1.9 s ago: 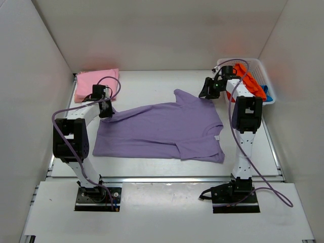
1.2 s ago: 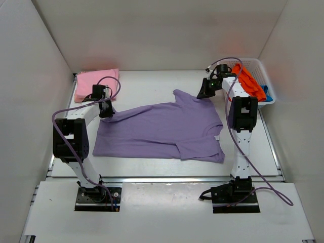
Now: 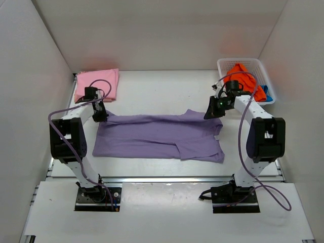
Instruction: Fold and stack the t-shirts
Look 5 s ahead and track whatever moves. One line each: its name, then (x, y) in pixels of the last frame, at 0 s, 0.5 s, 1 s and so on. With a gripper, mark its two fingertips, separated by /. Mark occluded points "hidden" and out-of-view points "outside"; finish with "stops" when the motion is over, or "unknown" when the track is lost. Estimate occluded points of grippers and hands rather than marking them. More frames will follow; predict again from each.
purple t-shirt: (159, 137) (157, 139) (157, 141) (157, 141) (157, 141) (157, 141) (154, 139) (152, 138) (155, 139) stops
robot's left gripper: (106, 120)/(106, 120) (102, 120)/(103, 120) (99, 130)/(109, 126) (94, 127)/(105, 122) (96, 129)/(103, 125) (103, 125)/(109, 121) (107, 116)/(107, 116) (106, 102)/(106, 102) (104, 115)/(104, 115) (90, 117)/(102, 112) (107, 114)/(112, 110)
robot's right gripper: (205, 117)/(205, 117) (206, 126)/(206, 126) (206, 133)/(206, 133) (206, 141)/(206, 141) (205, 142)/(205, 142) (204, 142)/(204, 142) (204, 142)/(204, 142) (202, 138)/(202, 138) (203, 137)/(203, 137) (202, 139)/(202, 139) (200, 139)/(200, 139)

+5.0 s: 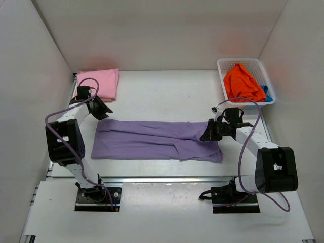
robot's left gripper: (108, 116)/(112, 112) (108, 121)/(112, 116) (109, 121)/(113, 115) (108, 121)/(113, 117) (108, 121)/(111, 120) (108, 122)/(108, 122) (107, 122)/(107, 122) (105, 133)/(105, 133) (101, 142)/(101, 142) (101, 138)/(102, 138) (120, 133)/(122, 133)
robot's right gripper: (200, 138)/(200, 138) (199, 137)/(199, 137) (199, 137)/(199, 137) (199, 137)/(199, 137) (199, 137)/(199, 137) (199, 137)/(199, 137) (200, 135)/(200, 135) (200, 137)/(200, 137) (200, 144)/(200, 144) (204, 148)/(205, 148) (202, 143)/(202, 143)

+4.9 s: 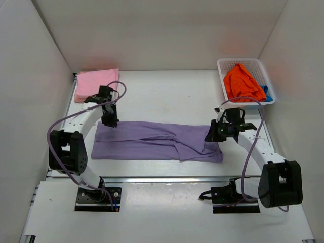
purple t-shirt: (156, 142) (151, 137) (151, 134) (154, 132) (154, 132) (155, 132) (159, 130) stops
robot's left gripper: (114, 126)/(116, 126) (123, 142)/(124, 142) (145, 151)/(146, 151) (154, 100)/(155, 100) (170, 107)/(170, 107) (169, 97)/(169, 97) (168, 94)/(168, 94) (161, 96)/(161, 96) (149, 94)/(149, 94) (145, 96)/(145, 96) (151, 93)/(151, 93)
robot's right gripper: (205, 139)/(205, 139) (197, 140)/(197, 140) (183, 104)/(184, 104) (192, 112)/(192, 112) (155, 162)/(155, 162) (150, 165)/(150, 165) (159, 158)/(159, 158) (167, 159)/(167, 159) (172, 161)/(172, 161) (178, 161)/(178, 161) (178, 161)/(178, 161)

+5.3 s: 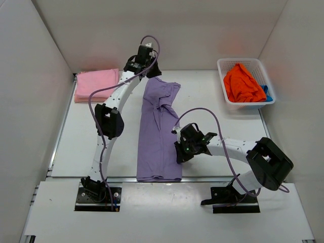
robot's left gripper: (160, 74)/(160, 74) (160, 98)/(160, 98) (166, 91)/(167, 91) (169, 98)/(169, 98) (166, 90)/(166, 90) (175, 80)/(175, 80) (146, 119)/(148, 119) (131, 165)/(135, 164) (138, 169)/(142, 167) (140, 175)/(140, 175) (137, 147)/(137, 147)
robot's right gripper: (177, 161)/(177, 161) (175, 129)/(175, 129) (173, 134)/(173, 134) (174, 140)/(174, 140) (176, 146)/(176, 146) (177, 147)/(178, 147) (181, 150)/(187, 151) (182, 171)/(188, 173) (178, 174)/(179, 175) (179, 181)/(179, 181) (175, 149)/(175, 149)

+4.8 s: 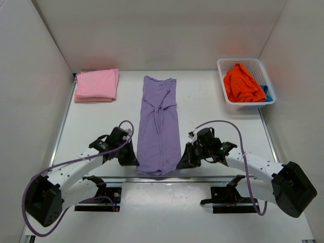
purple t-shirt: (159, 128) (159, 118) (158, 111) (158, 110) (159, 110) (160, 110) (161, 127) (162, 137) (163, 123) (164, 115) (165, 111)
robot's left gripper: (139, 164)/(139, 164) (139, 130)/(139, 130) (139, 105)/(141, 103) (134, 132)/(138, 129) (134, 140)/(139, 136) (145, 140)/(145, 140) (139, 163)/(139, 163) (139, 166)/(139, 166) (146, 112)/(146, 112) (145, 91)/(150, 86) (142, 110)/(151, 106)
robot's right gripper: (177, 168)/(177, 168) (174, 133)/(174, 133) (176, 106)/(180, 108) (180, 132)/(185, 135) (176, 140)/(181, 143) (177, 139)/(177, 139) (178, 165)/(178, 165) (182, 168)/(182, 168) (184, 119)/(184, 119) (190, 95)/(194, 98) (196, 106)/(199, 108)

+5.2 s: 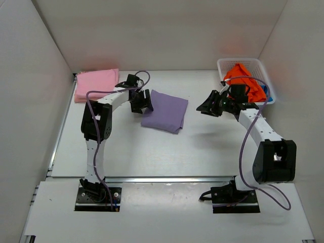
purple t-shirt: (165, 111) (158, 109) (145, 103) (123, 88) (102, 76) (96, 72) (108, 64) (105, 67) (98, 78) (112, 71) (125, 66)
robot's left gripper: (143, 113)/(153, 109) (154, 115)/(154, 115) (128, 98)/(130, 98) (113, 83)/(115, 83) (89, 61)/(91, 61) (90, 66)/(92, 65) (118, 50)/(120, 50) (88, 72)/(90, 71) (96, 78)/(97, 77) (126, 55)/(128, 54) (91, 73)/(92, 72)
robot's right gripper: (198, 109)/(201, 111) (200, 110)/(201, 111) (199, 111)/(200, 112) (194, 112)/(195, 113) (190, 116)/(190, 117) (187, 118)/(188, 119) (186, 119)/(187, 119) (185, 120)/(186, 120) (185, 120)/(185, 120) (184, 122)/(185, 123) (185, 123)/(186, 124)

